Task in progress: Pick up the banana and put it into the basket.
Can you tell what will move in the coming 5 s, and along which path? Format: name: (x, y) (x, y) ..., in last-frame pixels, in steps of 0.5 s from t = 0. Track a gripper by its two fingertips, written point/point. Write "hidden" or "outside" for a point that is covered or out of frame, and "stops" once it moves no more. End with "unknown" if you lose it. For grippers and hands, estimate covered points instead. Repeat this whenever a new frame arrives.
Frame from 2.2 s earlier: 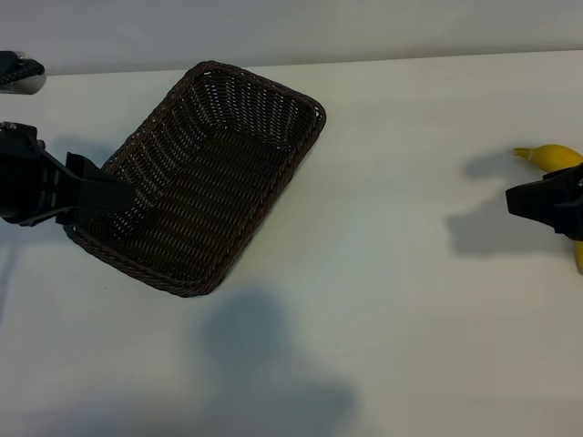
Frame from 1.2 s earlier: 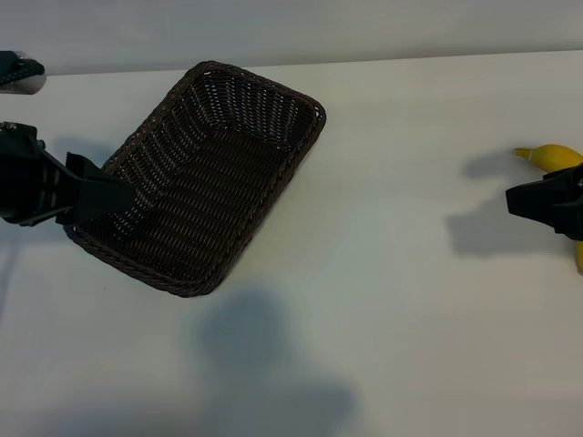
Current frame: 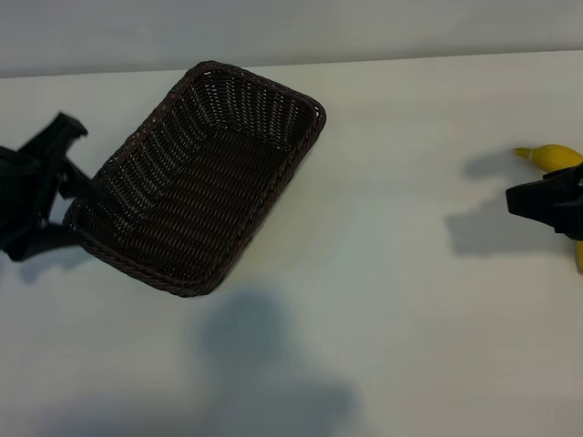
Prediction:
dark brown wicker basket: (200, 179) (200, 179) (200, 179) (201, 176) (202, 173) (202, 173) (204, 172) (210, 167) (226, 141) (252, 160) (280, 173)
robot's left gripper: (76, 231)/(105, 193) (81, 274)/(112, 237) (118, 273)/(146, 236) (132, 268)/(156, 232) (127, 274)/(147, 247) (135, 267)/(142, 257) (135, 267)/(143, 256) (125, 247)/(134, 237) (124, 208)/(134, 199) (132, 183)/(144, 179) (161, 182)/(172, 179)

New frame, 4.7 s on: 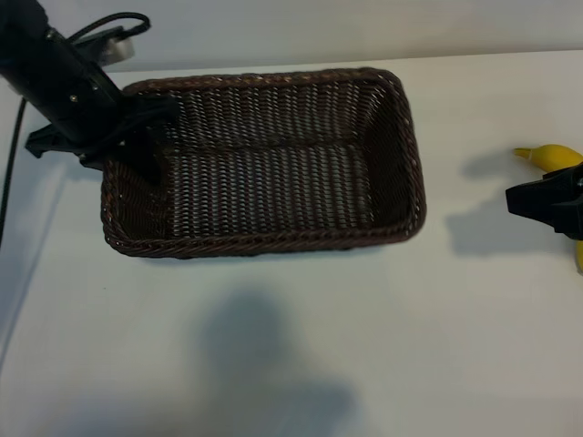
dark brown wicker basket: (263, 166) (293, 178) (322, 200) (334, 214) (336, 215) (332, 211) stops
robot's left gripper: (143, 177)/(155, 175) (178, 181)/(189, 178) (211, 208)/(221, 206) (228, 220)/(238, 218) (227, 221)/(246, 217) (219, 220)/(252, 213) (203, 218)/(238, 213) (166, 179)/(204, 176) (94, 141)/(136, 149) (0, 135)/(48, 140) outside

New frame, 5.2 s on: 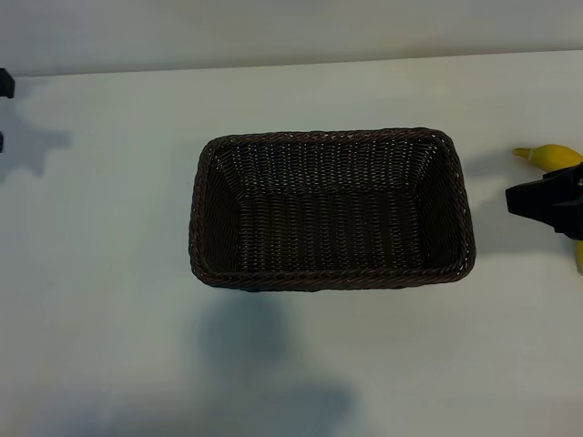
robot's left gripper: outside outside/(28, 121) outside outside outside outside outside stops
robot's right gripper: (515, 201)/(547, 188) (515, 201)/(547, 188) (515, 201)/(548, 188) (515, 200)/(548, 188) (515, 200)/(548, 188) (520, 189)/(554, 180) (525, 177)/(560, 173) (511, 140)/(542, 139) (552, 140)/outside outside outside

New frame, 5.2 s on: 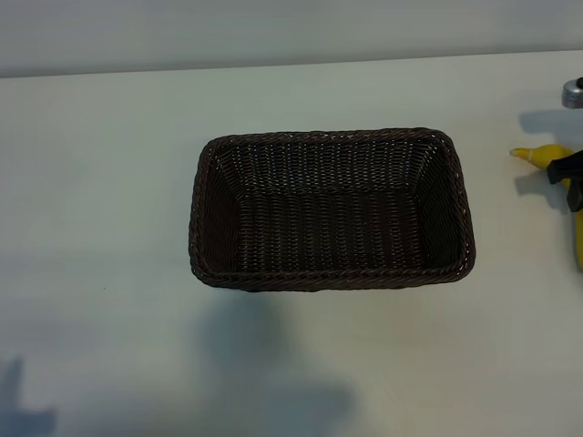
yellow banana: (573, 192) (572, 197) (580, 148) (544, 144) (492, 154) (389, 183) (340, 193) (328, 197) (327, 204) (337, 217) (344, 228)
robot's right gripper: (578, 205)/outside (572, 217)/outside outside outside (495, 169)/(527, 159) (391, 203)/(413, 180) (347, 204)/(360, 174) (334, 215)/(348, 189) (333, 217)/(350, 187) (337, 213)/(361, 178) (360, 162)/(386, 125)

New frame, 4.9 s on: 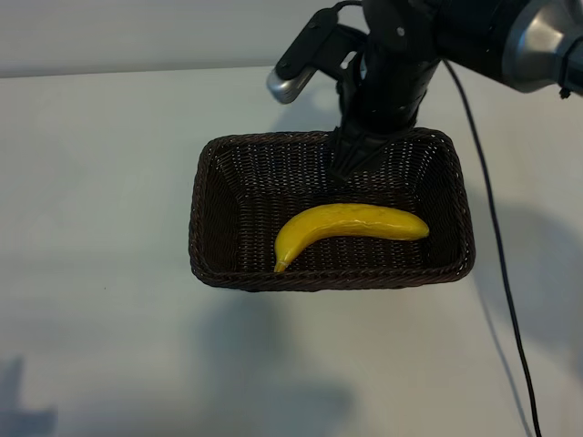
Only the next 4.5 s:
robot's right gripper: (352, 166)/(377, 128) (448, 135)/(485, 111) outside outside outside outside outside outside outside outside

